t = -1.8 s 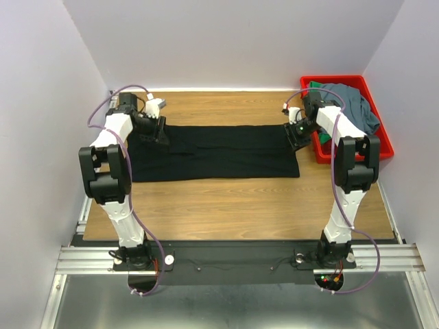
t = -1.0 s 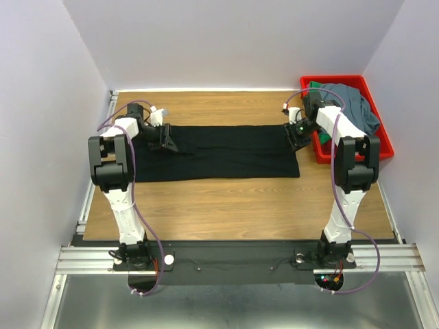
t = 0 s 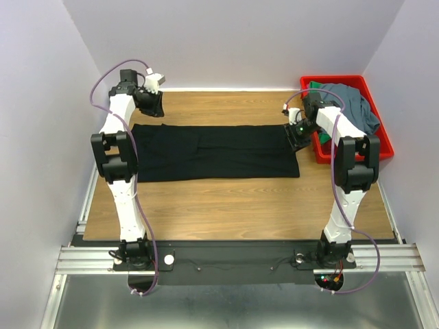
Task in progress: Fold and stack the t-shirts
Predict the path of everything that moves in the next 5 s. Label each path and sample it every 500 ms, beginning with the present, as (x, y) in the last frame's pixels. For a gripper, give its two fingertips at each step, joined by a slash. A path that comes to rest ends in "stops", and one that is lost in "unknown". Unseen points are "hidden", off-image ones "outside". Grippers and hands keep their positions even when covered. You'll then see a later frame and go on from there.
robot's left gripper: (161, 113)/(165, 115) (160, 127)/(164, 128) (161, 122)/(166, 124) (164, 125)/(167, 126) (165, 124)/(165, 124) (165, 121)/(165, 121) (164, 121)/(165, 121) (164, 121)/(165, 121) (165, 129)/(165, 129) (163, 140)/(163, 140) (160, 156)/(165, 160)

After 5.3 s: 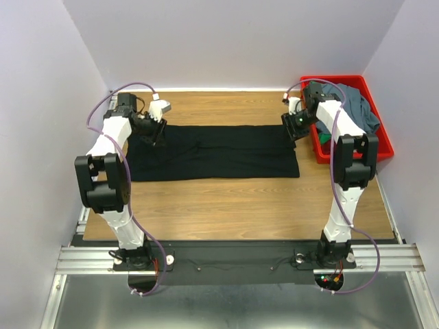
black t-shirt: (213, 152) (214, 153) (219, 157) (225, 158) (233, 155) (227, 162) (217, 173) (217, 163) (215, 156) stops
robot's left gripper: (163, 140)/(167, 143) (166, 154)/(170, 155) (158, 156)/(158, 156) (176, 126)/(176, 126) (179, 98)/(187, 102) (163, 106)/(182, 112) (190, 145)/(191, 145) (199, 129)/(199, 130) (193, 115)/(207, 121) (167, 125)/(180, 145) (171, 188)/(174, 205)
robot's right gripper: (284, 144)/(289, 142) (276, 149)/(282, 148) (283, 171)/(287, 170) (274, 200)/(278, 198) (265, 178)/(269, 174) (258, 193)/(261, 189) (232, 212)/(235, 208) (246, 177)/(251, 174) (245, 160)/(252, 156) (254, 204)/(257, 191) (252, 230)/(250, 218)

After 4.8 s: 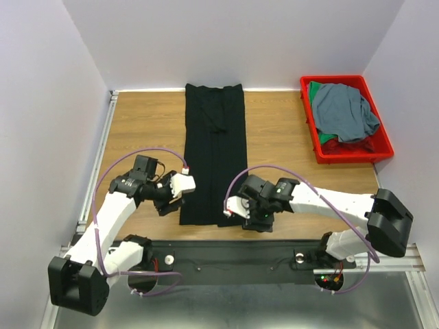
black t-shirt: (215, 156) (215, 156) (215, 156) (215, 156) (216, 156) (217, 156) (216, 148) (216, 140) (216, 134) stops
robot's left gripper: (173, 192)/(177, 208) (171, 190)/(173, 208) (188, 207)/(182, 222) (196, 220)/(192, 231) (198, 219)/(198, 219) (203, 217)/(203, 217) (201, 186)/(201, 186) (195, 159)/(195, 159) (197, 139)/(197, 139) (199, 131)/(198, 134) (184, 118)/(185, 131)
robot's right gripper: (259, 230)/(258, 217) (246, 228)/(246, 220) (244, 219)/(244, 219) (244, 219)/(244, 219) (247, 220)/(247, 220) (249, 219)/(249, 219) (249, 184)/(249, 184) (248, 153)/(248, 153) (246, 139)/(246, 139) (244, 135)/(244, 133) (252, 135)/(256, 128)

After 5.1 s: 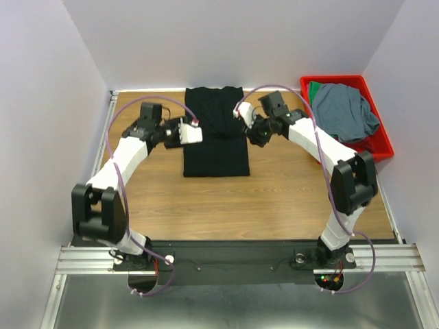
black t-shirt: (216, 132) (216, 132) (216, 132) (215, 133) (216, 139) (226, 159) (237, 179) (234, 175) (234, 175) (235, 174) (236, 171)
robot's left gripper: (184, 128)/(185, 141) (191, 161)/(192, 175) (193, 168)/(193, 181) (191, 174)/(191, 174) (193, 177)/(193, 177) (200, 197)/(200, 197) (207, 184)/(207, 184) (208, 151)/(208, 151) (207, 153)/(207, 153) (209, 149)/(209, 149) (212, 151)/(212, 151)
robot's right gripper: (251, 143)/(253, 137) (245, 173)/(247, 167) (247, 179)/(248, 174) (248, 174)/(248, 174) (252, 171)/(252, 171) (268, 181)/(268, 181) (276, 176)/(276, 176) (269, 154)/(269, 154) (266, 147)/(266, 147) (276, 151)/(276, 151) (271, 147)/(271, 147)

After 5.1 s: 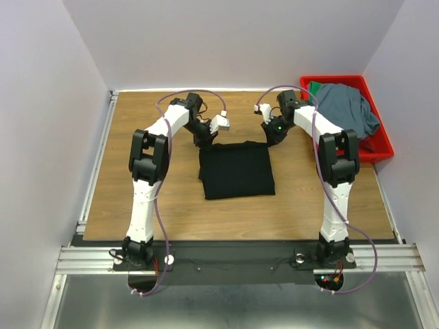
black t-shirt: (236, 171) (224, 162) (220, 162) (217, 162) (217, 164) (217, 160) (223, 154) (223, 154) (223, 154) (223, 154) (197, 145)
robot's left gripper: (211, 150)/(211, 150) (200, 140)/(200, 140) (189, 151)/(191, 155) (187, 136)/(192, 142) (204, 138)/(206, 141) (202, 138)/(205, 138) (179, 120)/(186, 121) (177, 131)/(193, 140) (210, 142)/(223, 155) (227, 146)/(246, 152) (197, 149)/(216, 152)
robot's right gripper: (270, 145)/(270, 145) (269, 136)/(277, 130) (265, 149)/(271, 146) (254, 184)/(254, 184) (239, 144)/(240, 144) (237, 138)/(237, 138) (245, 124)/(250, 124) (248, 145)/(256, 144) (262, 148)/(269, 147) (273, 145)/(281, 145) (283, 144)/(291, 145)

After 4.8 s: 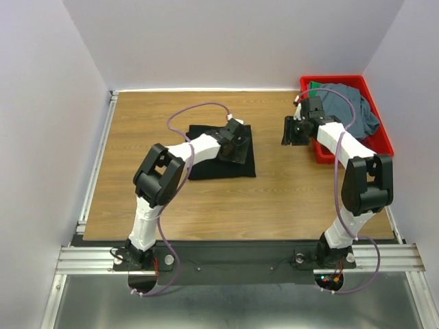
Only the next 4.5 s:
black t-shirt: (221, 151) (163, 135) (138, 126) (136, 125) (136, 125) (136, 124) (139, 117) (142, 110) (144, 107) (145, 107)
robot's left gripper: (221, 157)/(240, 161) (161, 138)/(179, 141) (137, 123)/(153, 131) (120, 119)/(140, 129) (112, 157)/(132, 163) (114, 150)/(132, 155) (118, 137)/(136, 140) (125, 128)/(142, 130) (126, 127)/(143, 130) (112, 93)/(137, 102)
robot's right gripper: (282, 143)/(291, 144) (282, 144)/(291, 145) (282, 145)/(291, 145) (278, 142)/(297, 141) (284, 143)/(304, 142) (285, 146)/(305, 144) (285, 146)/(305, 144) (284, 148)/(304, 146) (284, 147)/(304, 145) (287, 142)/(308, 138)

